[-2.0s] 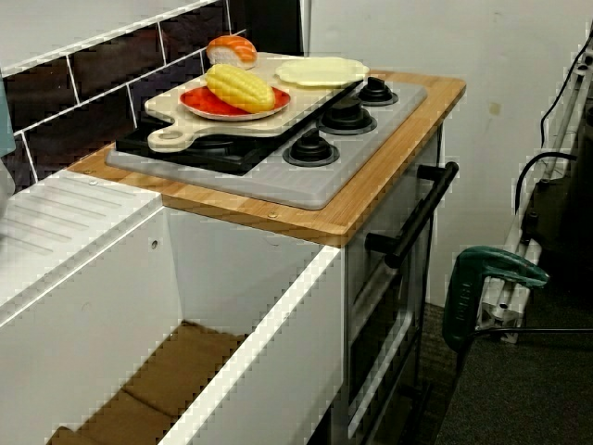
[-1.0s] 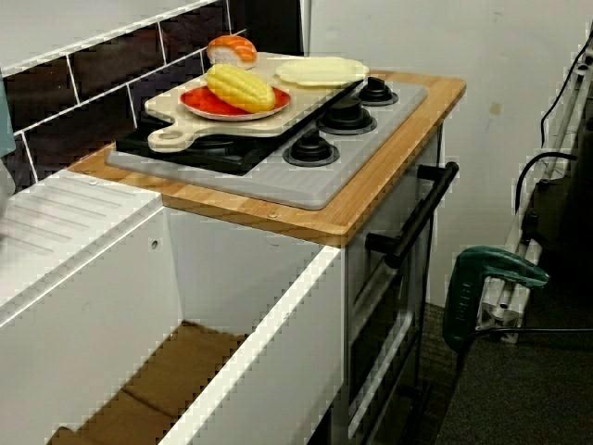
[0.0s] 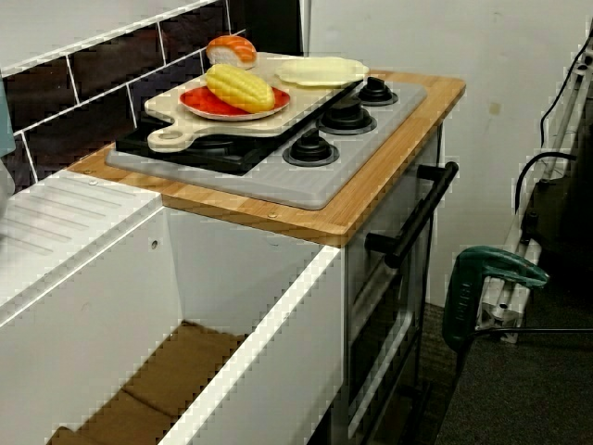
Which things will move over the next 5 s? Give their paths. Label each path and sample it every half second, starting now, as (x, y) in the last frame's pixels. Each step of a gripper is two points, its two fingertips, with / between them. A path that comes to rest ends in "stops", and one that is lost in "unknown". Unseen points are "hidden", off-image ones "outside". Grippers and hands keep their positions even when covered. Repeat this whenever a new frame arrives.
black robot gripper: outside outside outside outside outside outside (235, 15)/(270, 11) (231, 25)/(267, 21) (227, 35)/(263, 31) (224, 42)/(261, 39) (221, 48)/(258, 44)

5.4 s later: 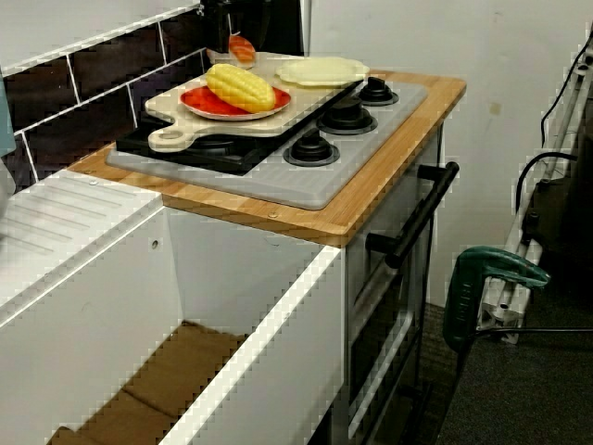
orange and white toy sushi: (232, 53) (231, 53) (230, 53) (229, 54) (244, 41) (262, 26) (286, 16) (317, 15) (324, 20) (324, 27) (324, 34)
black robot gripper: (219, 53)/(256, 49) (220, 56)/(253, 51) (220, 59)/(251, 53) (221, 62)/(249, 54) (236, 49)/(264, 42) (254, 33)/(283, 25) (278, 23)/(307, 16) (309, 23)/(339, 17) (315, 28)/(346, 22) (316, 35)/(346, 28) (317, 41)/(346, 35)

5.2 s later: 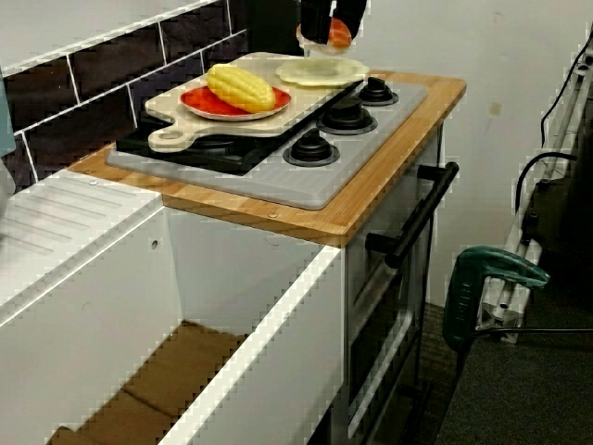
orange and white toy sushi: (324, 36) (326, 46) (327, 55) stops
black robot gripper: (317, 44)/(347, 37) (317, 47)/(350, 42) (318, 50)/(354, 46) (304, 53)/(343, 50) (282, 55)/(323, 52) (259, 58)/(302, 55) (242, 62)/(286, 59) (229, 68)/(274, 65) (228, 80)/(272, 76) (225, 87)/(269, 82) (221, 89)/(265, 84)

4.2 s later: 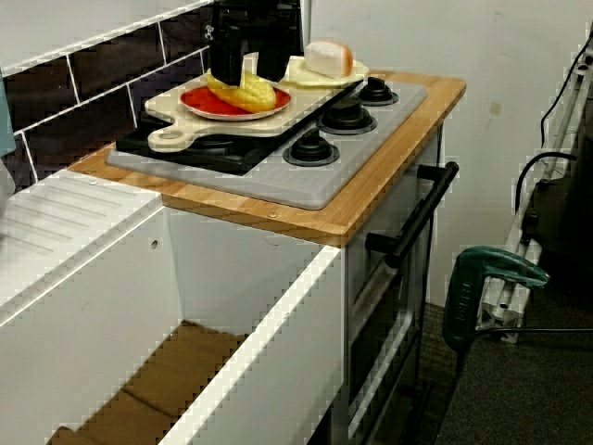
yellow toy corn: (240, 89) (241, 89) (241, 87) (243, 84) (244, 80) (247, 74) (252, 57) (257, 41) (254, 41) (248, 45) (247, 52)
black robot gripper: (227, 85)/(271, 81) (224, 88)/(267, 83) (222, 88)/(265, 83) (225, 84)/(264, 78) (228, 81)/(264, 74) (231, 74)/(264, 67) (236, 57)/(269, 51) (242, 40)/(274, 34) (238, 39)/(271, 34) (232, 43)/(265, 38) (227, 46)/(264, 42)

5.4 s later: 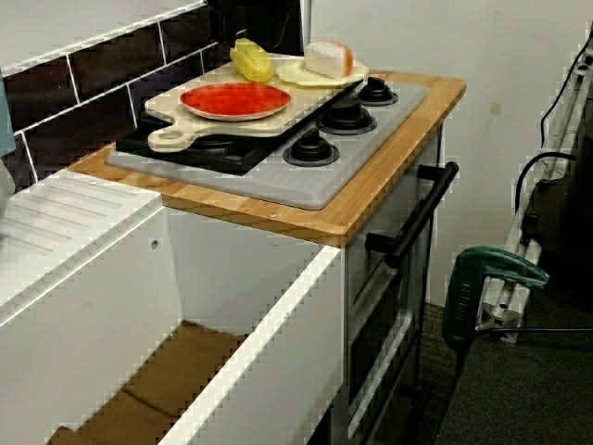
black robot gripper: (224, 47)/(268, 45) (232, 45)/(276, 44) (260, 32)/(304, 30) (289, 18)/(332, 16) (309, 14)/(352, 11) (319, 25)/(357, 19) (320, 35)/(357, 28) (320, 46)/(355, 39) (320, 56)/(354, 49) (319, 62)/(351, 54) (319, 65)/(347, 57)

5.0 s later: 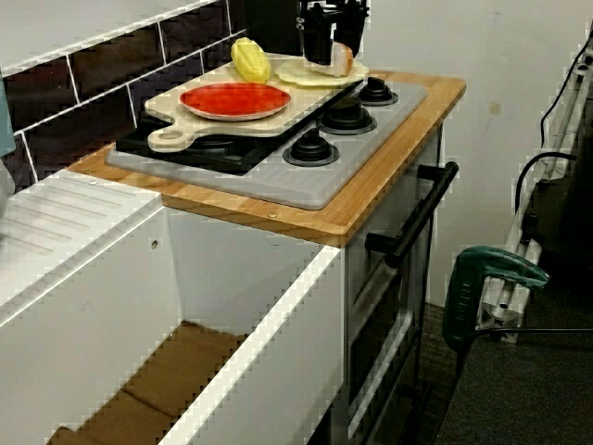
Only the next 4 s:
orange and white toy sushi: (328, 58) (316, 49) (304, 39) (279, 53) (252, 77) (247, 84) (249, 86) stops
black robot gripper: (319, 65)/(347, 57) (306, 56)/(335, 47) (294, 46)/(324, 37) (269, 60)/(300, 50) (243, 84)/(274, 72) (237, 80)/(271, 70) (239, 63)/(275, 56) (240, 46)/(280, 41) (241, 35)/(283, 32)

